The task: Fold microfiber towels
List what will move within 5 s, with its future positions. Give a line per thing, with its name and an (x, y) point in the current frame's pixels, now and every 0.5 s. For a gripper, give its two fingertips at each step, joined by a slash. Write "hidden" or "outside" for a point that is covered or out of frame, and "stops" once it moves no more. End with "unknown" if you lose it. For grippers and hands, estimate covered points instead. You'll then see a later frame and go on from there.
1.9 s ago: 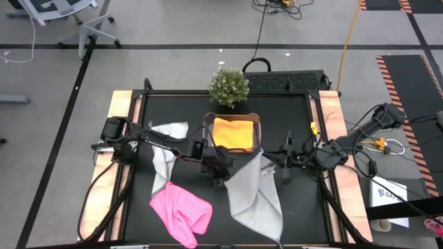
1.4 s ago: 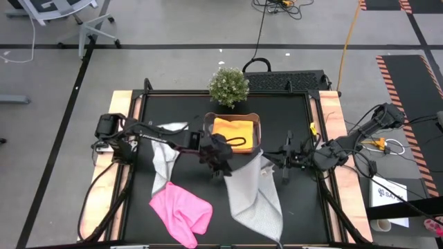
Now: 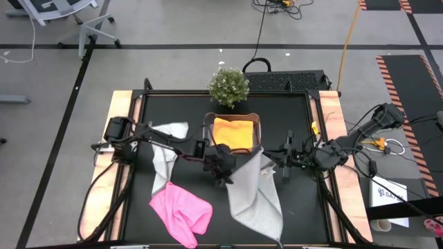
gray waffle-weave towel: (256, 197) (254, 195) (235, 165) (235, 147) (236, 139) (231, 141) (228, 157) (225, 177) (224, 181) (221, 180) (218, 179)
robot's left gripper: (233, 179)/(233, 184) (231, 178)/(231, 178) (217, 141)/(217, 141) (209, 132)/(209, 132) (206, 122)/(206, 122) (210, 123)/(210, 123) (200, 157)/(200, 157) (195, 199)/(195, 199) (199, 203)/(199, 203) (190, 178)/(190, 178) (193, 167)/(193, 168)
robot's right gripper: (263, 150)/(263, 150) (263, 150)/(263, 150) (267, 137)/(267, 137) (276, 121)/(276, 121) (279, 108)/(279, 108) (279, 110)/(279, 110) (265, 153)/(265, 153) (270, 189)/(270, 189) (270, 199)/(270, 199) (261, 175)/(261, 175) (257, 167)/(257, 167)

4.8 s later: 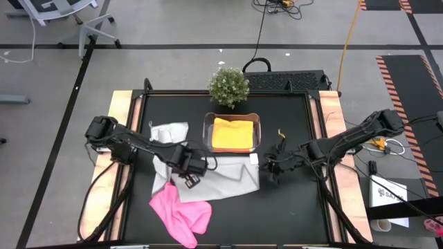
robot's left gripper: (186, 170)/(186, 171) (194, 164)/(195, 165) (194, 167)/(194, 167) (193, 166)/(194, 168) (193, 166)/(194, 168) (193, 167)/(194, 168) (193, 167)/(194, 168) (196, 167)/(196, 168) (201, 160)/(202, 161) (202, 150)/(203, 151) (203, 162)/(204, 164)
robot's right gripper: (259, 169)/(259, 169) (253, 169)/(253, 169) (243, 178)/(241, 174) (241, 179)/(238, 172) (240, 183)/(237, 175) (241, 183)/(239, 176) (239, 178)/(238, 177) (256, 172)/(256, 172) (262, 169)/(262, 169) (260, 159)/(260, 157) (255, 172)/(255, 169)

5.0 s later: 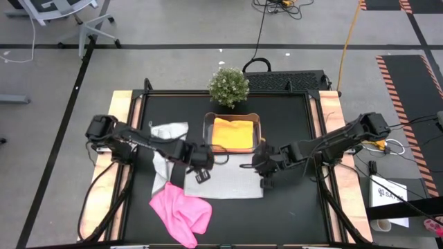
gray waffle-weave towel: (224, 177) (224, 177) (224, 177) (224, 177) (225, 177) (230, 177) (237, 179) (236, 181) (235, 184) stops
pink towel: (181, 212) (181, 212) (182, 214) (163, 224) stops
robot's left gripper: (203, 162)/(204, 164) (190, 192)/(191, 194) (177, 203)/(178, 204) (153, 216)/(154, 217) (176, 183)/(177, 184) (184, 177)/(186, 178) (207, 176)/(208, 177) (206, 189)/(207, 190) (205, 199)/(206, 200) (209, 192)/(210, 194) (204, 185)/(205, 187)
robot's right gripper: (255, 172)/(255, 169) (253, 176)/(253, 176) (253, 176)/(253, 176) (253, 177)/(253, 177) (251, 180)/(251, 180) (265, 183)/(265, 183) (263, 179)/(263, 179) (262, 181)/(262, 181) (268, 198)/(268, 198) (269, 183)/(269, 182) (266, 165)/(268, 160)

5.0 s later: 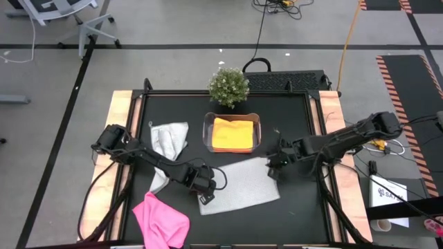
robot's right gripper: (266, 165)/(268, 160) (263, 164)/(266, 157) (265, 162)/(268, 155) (267, 161)/(271, 154) (264, 163)/(267, 157) (263, 161)/(267, 156) (270, 158)/(270, 158) (270, 158)/(270, 158) (268, 160)/(268, 160) (266, 156)/(266, 156) (274, 156)/(274, 155)

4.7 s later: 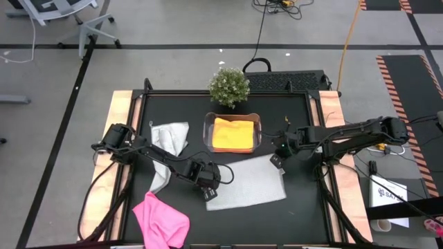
robot's right gripper: (274, 156)/(274, 156) (273, 157)/(275, 154) (284, 184)/(287, 182) (285, 195)/(290, 193) (281, 199)/(287, 198) (278, 194)/(284, 193) (277, 197)/(282, 198) (265, 177)/(266, 175) (257, 163)/(257, 160) (275, 164)/(278, 159) (273, 162)/(277, 156)

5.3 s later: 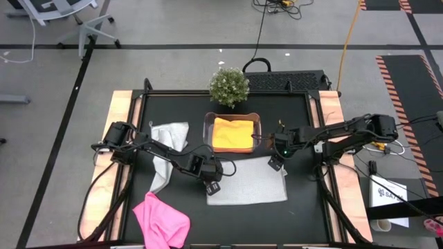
robot's right gripper: (277, 164)/(281, 158) (279, 164)/(281, 162) (280, 163)/(280, 163) (273, 165)/(273, 165) (262, 166)/(262, 166) (281, 168)/(282, 167) (283, 169)/(286, 165) (281, 171)/(285, 167) (282, 166)/(282, 165) (281, 166)/(281, 165) (271, 165)/(271, 165)

